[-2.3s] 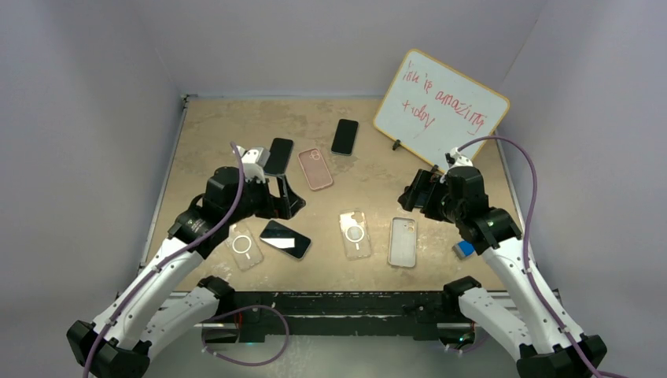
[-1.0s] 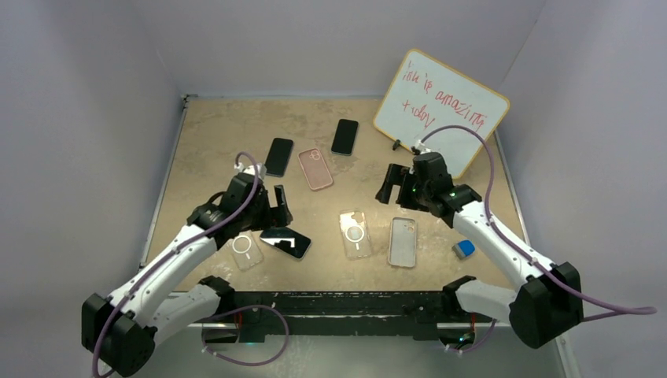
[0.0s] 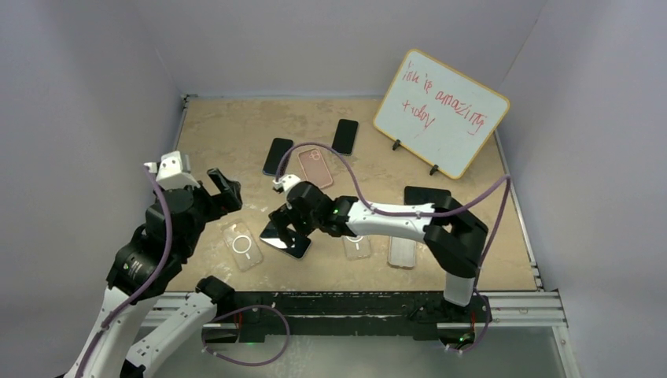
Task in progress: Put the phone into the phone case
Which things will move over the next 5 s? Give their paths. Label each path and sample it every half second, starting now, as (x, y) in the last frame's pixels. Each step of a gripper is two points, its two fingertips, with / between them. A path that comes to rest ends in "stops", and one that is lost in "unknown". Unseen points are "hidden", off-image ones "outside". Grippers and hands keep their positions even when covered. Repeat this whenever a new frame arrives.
black phone: (285, 239) (284, 239) (283, 241) (287, 244) (305, 246) (317, 240) (325, 235) stops
robot's left gripper: (203, 192)/(238, 182) (189, 193)/(224, 181) (199, 195)/(233, 185) (210, 196)/(243, 187) (242, 210)/(270, 205) (276, 218)/(299, 217) (280, 218)/(299, 215) (293, 213)/(308, 209) (302, 213)/(315, 209) (307, 220)/(316, 218) (309, 229)/(316, 227)
robot's right gripper: (282, 236)/(304, 217) (281, 245)/(300, 223) (281, 251)/(299, 228) (288, 253)/(303, 232) (316, 255)/(327, 237) (323, 247)/(330, 234) (319, 239)/(336, 229) (316, 240)/(334, 250) (319, 242)/(334, 259) (326, 232)/(338, 249) (328, 230)/(339, 244)

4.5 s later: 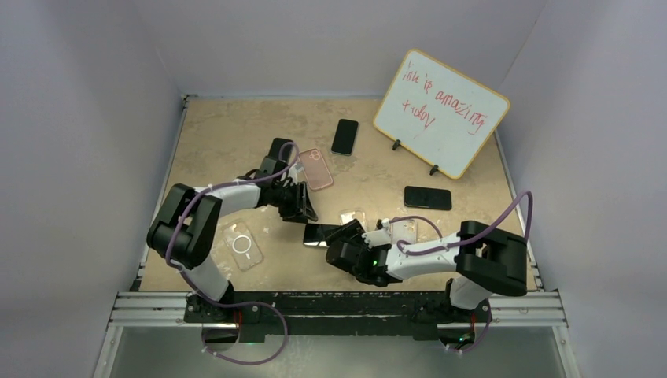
black phone: (327, 236) (325, 238) (325, 240) (331, 237) (357, 220) (357, 221) (357, 223) (356, 227) (355, 229) (345, 234) (345, 237)
robot's left gripper: (307, 221)/(316, 219) (309, 230)/(316, 228) (314, 238)/(319, 236) (311, 241)/(320, 237) (304, 227)/(323, 224) (317, 224)/(332, 222) (321, 222)/(333, 219) (325, 228)/(336, 225) (328, 232)/(338, 230) stops
robot's right gripper: (326, 231)/(338, 249) (328, 230)/(339, 243) (326, 232)/(332, 237) (332, 236)/(332, 236) (366, 213)/(366, 213) (362, 213)/(362, 213) (359, 220)/(359, 220) (358, 222)/(358, 222) (358, 224)/(358, 224) (349, 230)/(349, 230) (347, 235)/(354, 237)

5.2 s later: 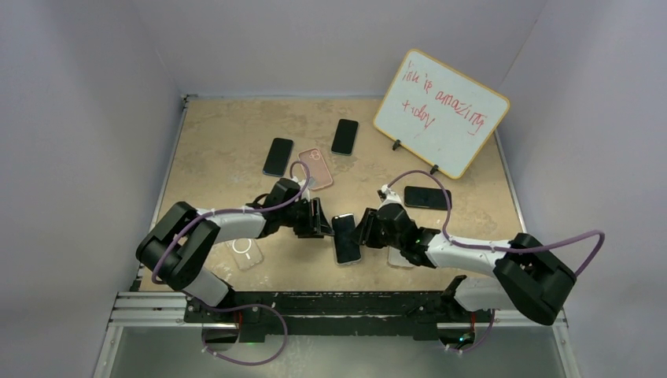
black phone: (346, 238) (346, 239) (344, 239) (343, 239) (342, 239) (341, 239) (339, 238) (336, 239) (335, 239) stops
clear case with white ring: (346, 239) (346, 239) (344, 239) (343, 240) (342, 240) (341, 240) (339, 239) (336, 240) (335, 240) stops
robot's left gripper: (324, 234)/(333, 233) (326, 235)/(334, 233) (328, 238)/(334, 237) (325, 240)/(332, 239) (322, 241)/(331, 240) (323, 241)/(332, 239) (325, 240)/(329, 240) (323, 242)/(325, 242) stops
robot's right gripper: (350, 235)/(358, 236) (356, 239)/(359, 239) (352, 236)/(352, 236) (352, 240)/(361, 241) (345, 240)/(367, 243) (339, 237)/(361, 241) (326, 228)/(347, 232) (329, 232)/(345, 236) (329, 232)/(344, 237) (329, 231)/(341, 234) (325, 233)/(336, 235)

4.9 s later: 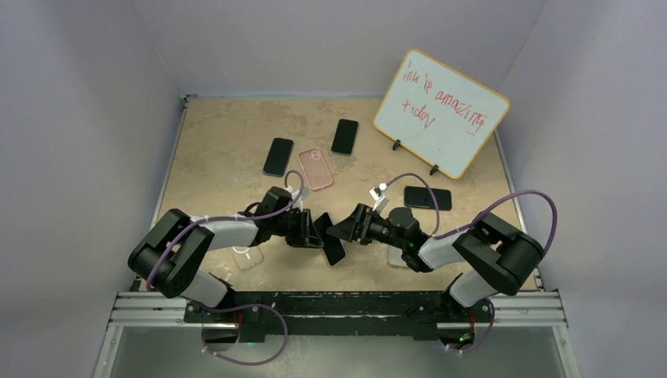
black phone: (329, 239) (328, 239) (327, 239) (331, 240) (335, 228) (339, 217) (334, 216) (335, 222) stops
clear case with white ring: (329, 239) (329, 239) (328, 239) (331, 240) (335, 228) (339, 217) (334, 216) (335, 222) stops
robot's left gripper: (319, 245)/(323, 244) (319, 246)/(323, 245) (319, 246)/(322, 246) (319, 246)/(323, 245) (311, 233)/(325, 231) (323, 224)/(329, 224) (329, 224)/(330, 224) (330, 229)/(330, 230) (329, 233)/(329, 234) (330, 234)/(330, 234) (329, 228)/(332, 229)
robot's right gripper: (326, 231)/(337, 233) (325, 238)/(332, 241) (326, 240)/(331, 241) (332, 241)/(333, 241) (338, 231)/(339, 231) (342, 219)/(342, 219) (337, 218)/(337, 218) (337, 221)/(341, 219) (331, 201)/(337, 199) stops

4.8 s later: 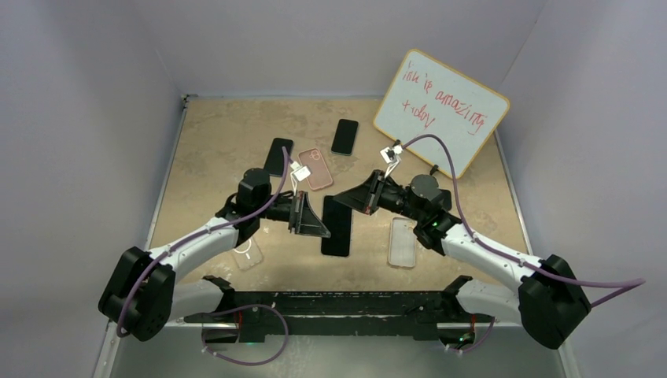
black phone: (337, 226) (338, 226) (341, 220) (343, 210) (340, 211) (338, 219) (337, 223) stops
clear case with white ring: (337, 226) (338, 226) (341, 220) (343, 210) (340, 211) (338, 220) stops
robot's left gripper: (330, 232)/(330, 232) (331, 225)/(333, 226) (334, 221)/(334, 221) (336, 211)/(337, 211) (335, 211)/(336, 211) (330, 222)/(332, 221) (330, 224)/(335, 221) (309, 217)/(330, 211) (259, 218)/(284, 209) (245, 234)/(260, 226) (253, 235)/(257, 233)
robot's right gripper: (335, 197)/(335, 197) (336, 201)/(336, 200) (336, 201)/(345, 200) (347, 215)/(349, 215) (344, 217)/(354, 218) (352, 213)/(370, 218) (356, 213)/(376, 220) (358, 215)/(379, 224) stops

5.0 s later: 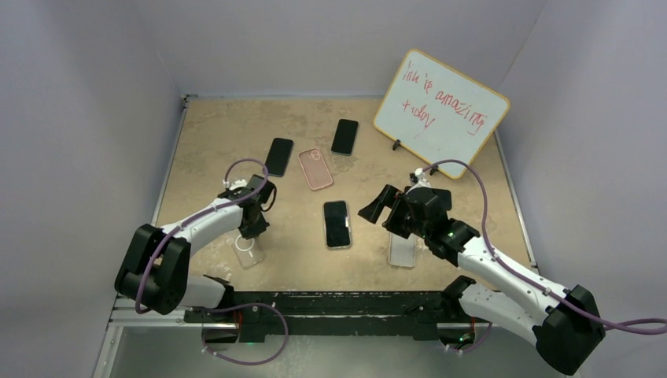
clear case with white ring: (246, 244) (274, 233) (295, 230) stops
robot's left gripper: (254, 234)/(257, 233) (285, 226)/(287, 225) (306, 224)/(315, 224) (289, 179)/(315, 180) (267, 146)/(293, 148) (265, 154)/(291, 158) (267, 154)/(288, 159) (271, 164)/(284, 165) (272, 162)/(298, 167) stops

